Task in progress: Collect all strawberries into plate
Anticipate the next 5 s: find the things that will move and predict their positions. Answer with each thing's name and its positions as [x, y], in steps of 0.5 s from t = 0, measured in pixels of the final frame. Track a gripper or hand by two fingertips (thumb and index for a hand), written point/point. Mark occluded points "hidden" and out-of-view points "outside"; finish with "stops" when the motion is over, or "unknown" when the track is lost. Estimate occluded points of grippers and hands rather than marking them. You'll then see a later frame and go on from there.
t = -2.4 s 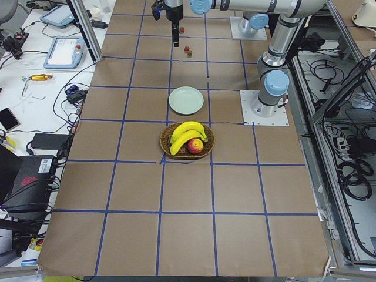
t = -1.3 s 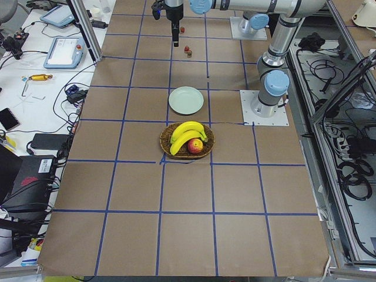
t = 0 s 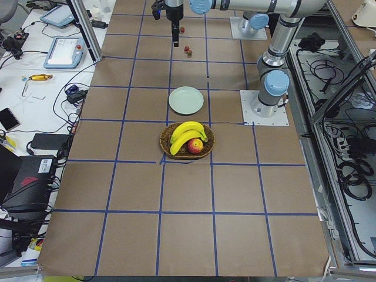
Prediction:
robot's right gripper: outside [181, 3]/outside [181, 11]/[181, 2] [181, 17]/[180, 10] [182, 28]/[180, 21] [184, 33]/[183, 25] [184, 33]/[183, 27] [183, 32]/[183, 30] [180, 30]/[180, 27] [176, 34]/[176, 31] [175, 46]/[176, 43]

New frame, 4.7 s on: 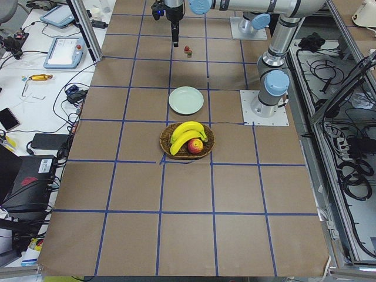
robot's right gripper: [176, 36]/[176, 34] [175, 51]/[176, 49] [181, 65]/[181, 62] [185, 68]/[185, 63] [184, 61]/[185, 52] [184, 47]/[187, 38] [183, 48]/[189, 41] [182, 51]/[189, 44] [185, 53]/[190, 47] [186, 53]/[190, 49] [185, 51]/[187, 48]

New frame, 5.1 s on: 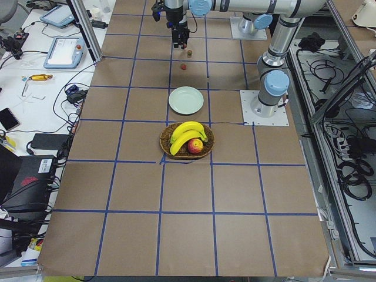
red strawberry: [184, 46] [184, 52] [185, 59] [187, 67] [189, 75] stops
robot's right gripper: [183, 50]/[186, 48] [180, 53]/[182, 50] [186, 65]/[187, 62] [189, 70]/[190, 68] [189, 71]/[191, 65] [187, 61]/[190, 53] [187, 55]/[190, 46] [190, 56]/[192, 47] [191, 57]/[193, 49] [191, 58]/[193, 50] [190, 56]/[191, 53]

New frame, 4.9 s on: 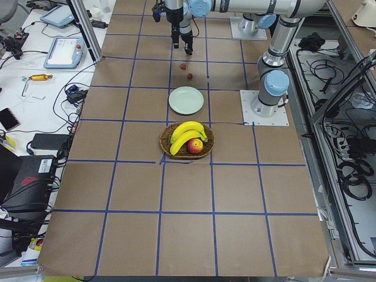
red strawberry with green top: [189, 53] [184, 54] [183, 58] [188, 66] [188, 68] stops
robot's left gripper: [177, 49]/[177, 38] [177, 49]/[177, 38] [177, 49]/[177, 37] [177, 49]/[177, 38] [177, 49]/[177, 38] [177, 49]/[177, 38] [177, 50]/[177, 39] [179, 52]/[178, 41] [180, 56]/[178, 46] [178, 58]/[176, 49] [182, 65]/[181, 56]
robot's right gripper: [191, 56]/[192, 53] [184, 56]/[185, 53] [182, 63]/[184, 62] [189, 70]/[191, 69] [187, 69]/[192, 65] [177, 46]/[182, 39] [174, 16]/[178, 8] [175, 1]/outside outside outside outside

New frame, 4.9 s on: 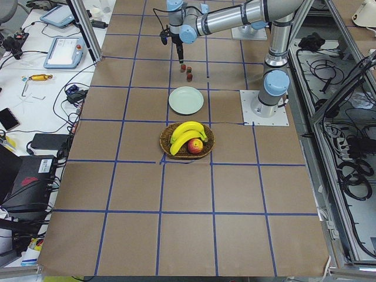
red strawberry: [190, 76] [190, 76] [190, 76] [190, 76] [190, 78] [190, 80] [190, 79] [190, 82] [191, 89] [192, 97] [193, 105]
robot's left gripper: [182, 64]/[180, 55] [190, 75]/[188, 65] [191, 80]/[191, 69] [189, 81]/[190, 71] [190, 84]/[191, 74] [191, 85]/[191, 76] [190, 83]/[191, 79] [190, 81]/[190, 78] [190, 91]/[190, 87] [193, 100]/[193, 96] [190, 96]/[190, 86]

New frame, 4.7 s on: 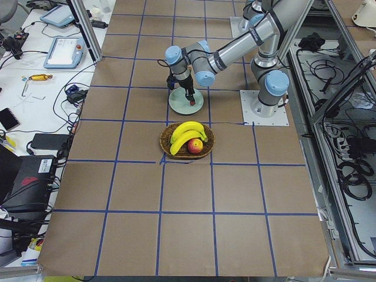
red strawberry: hidden hidden [183, 67] [183, 67] [183, 67] [183, 67] [181, 66] [182, 73] [188, 90] [192, 101] [194, 96]
human hand: outside outside outside outside outside outside outside outside outside [331, 19]/[329, 23] [339, 30]/[336, 35]
robot's left gripper: [194, 101]/[194, 96] [186, 90]/[187, 79] [180, 74]/[181, 64] [178, 70]/[179, 61] [181, 72]/[182, 63] [181, 70]/[181, 67] [178, 67]/[178, 64] [176, 74]/[176, 71] [184, 97]/[184, 94] [190, 105]/[191, 97] [181, 89]/[182, 79]

